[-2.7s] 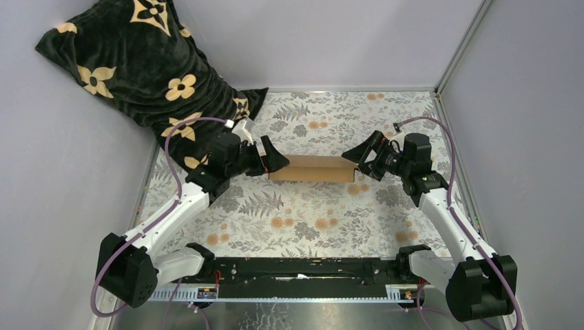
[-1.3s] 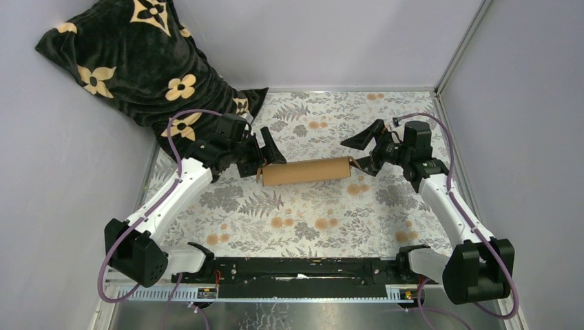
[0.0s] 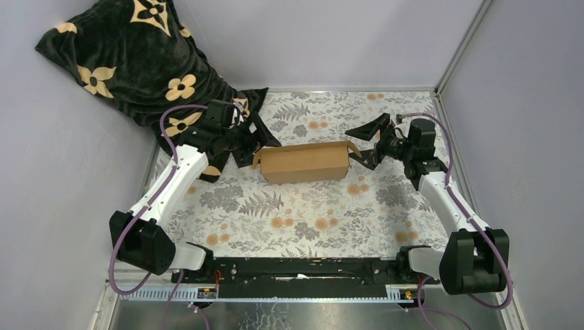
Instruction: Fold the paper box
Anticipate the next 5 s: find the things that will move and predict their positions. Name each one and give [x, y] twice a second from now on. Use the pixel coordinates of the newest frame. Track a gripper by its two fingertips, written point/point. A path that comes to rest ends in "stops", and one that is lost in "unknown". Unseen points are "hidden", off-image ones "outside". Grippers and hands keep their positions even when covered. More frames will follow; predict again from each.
robot's left gripper: [264, 160]/[282, 145] [266, 157]/[283, 142] [267, 152]/[283, 137] [266, 150]/[281, 135] [263, 149]/[276, 134] [256, 146]/[270, 132] [255, 147]/[268, 133] [259, 149]/[270, 134] [255, 138]/[267, 125] [246, 132]/[261, 120] [242, 124]/[261, 120]
robot's right gripper: [345, 133]/[348, 153] [347, 141]/[349, 163] [347, 137]/[348, 158] [346, 139]/[348, 160] [353, 139]/[356, 160] [356, 141]/[359, 162] [359, 143]/[362, 164] [359, 143]/[362, 164] [363, 137]/[370, 156] [373, 130]/[387, 145] [352, 142]/[373, 141]

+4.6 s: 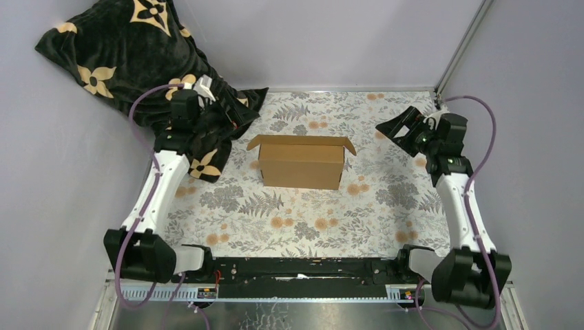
robot's left gripper: [242, 125]/[258, 114] [249, 129]/[270, 128] [244, 129]/[268, 132] [254, 121]/[277, 123] [243, 116]/[267, 118] [244, 125]/[267, 128] [236, 133]/[260, 135] stops
robot's right gripper: [377, 126]/[392, 139] [349, 146]/[370, 143] [352, 132]/[377, 125] [365, 96]/[394, 95] [338, 114]/[359, 113] [343, 120]/[364, 118] [355, 147]/[374, 142] [350, 146]/[361, 142] [347, 146]/[356, 142] [348, 142]/[353, 140] [347, 141]/[351, 140]

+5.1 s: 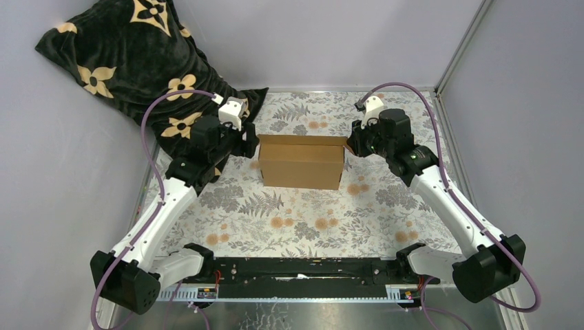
robot's left gripper: [239, 132]/[259, 139] [243, 133]/[257, 138] [247, 133]/[257, 137] [250, 134]/[256, 136] [253, 135]/[257, 136] [255, 134]/[257, 134] stops

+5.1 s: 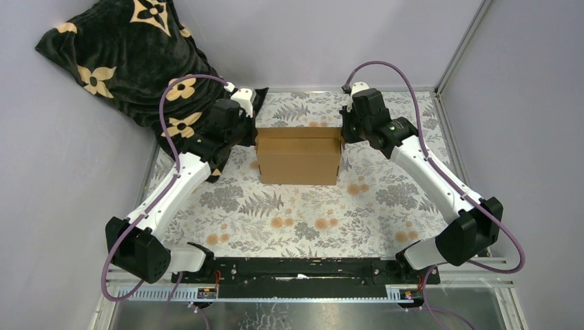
brown cardboard box: [299, 156] [299, 156] [299, 156] [299, 157] [299, 157] [300, 159] [300, 160] [302, 162] [304, 163] stops
robot's left gripper: [259, 132]/[259, 132] [259, 134]/[259, 134] [259, 134]/[259, 134] [260, 135]/[260, 135] [260, 135]/[260, 135] [261, 139]/[261, 139] [261, 143]/[261, 143] [263, 152]/[263, 152] [266, 155]/[266, 155] [267, 155]/[267, 155] [271, 156]/[271, 156]
robot's right gripper: [341, 133]/[341, 133] [341, 133]/[341, 133] [341, 134]/[341, 134] [340, 133]/[340, 133] [341, 134]/[341, 134] [341, 137]/[341, 137] [341, 141]/[341, 141] [341, 146]/[341, 146] [331, 158]/[346, 155] [326, 157]/[349, 155] [328, 152]/[353, 156]

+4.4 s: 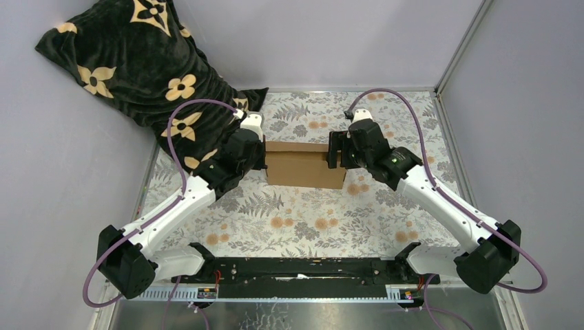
robot's left gripper: [267, 155]/[267, 155] [271, 156]/[271, 156] [271, 156]/[271, 156] [272, 156]/[272, 156] [273, 157]/[273, 157] [273, 157]/[282, 159] [273, 158]/[285, 160] [275, 157]/[286, 160] [275, 161]/[291, 165] [274, 162]/[289, 166] [257, 158]/[275, 160]
robot's right gripper: [326, 158]/[348, 155] [328, 153]/[353, 156] [330, 149]/[353, 155] [332, 144]/[354, 152] [336, 144]/[353, 150] [338, 145]/[352, 149] [336, 143]/[352, 147] [337, 150]/[354, 155] [336, 150]/[353, 155] [336, 150]/[352, 155] [330, 152]/[346, 157]

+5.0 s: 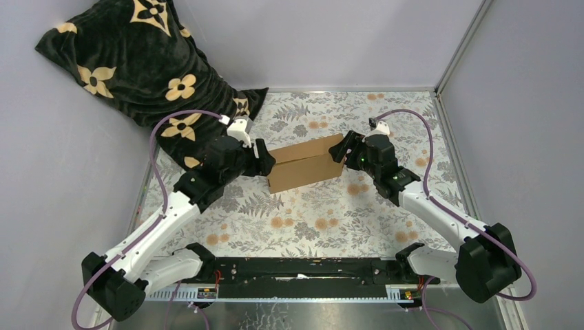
brown cardboard box: [306, 163] [305, 163] [304, 163] [304, 163] [305, 164] [309, 158] [313, 153] stops
robot's left gripper: [257, 158]/[275, 159] [270, 156]/[270, 156] [274, 162]/[274, 162] [273, 160]/[273, 160] [271, 159]/[276, 156] [273, 152]/[278, 150] [279, 145]/[284, 144] [283, 142]/[288, 141] stops
robot's right gripper: [330, 152]/[346, 157] [330, 152]/[346, 157] [329, 151]/[345, 156] [331, 152]/[347, 157] [334, 165]/[351, 169] [357, 173]/[362, 173] [350, 143]/[350, 143] [354, 132]/[354, 132] [354, 136]/[354, 136] [353, 137]/[353, 137] [332, 132]/[332, 132]

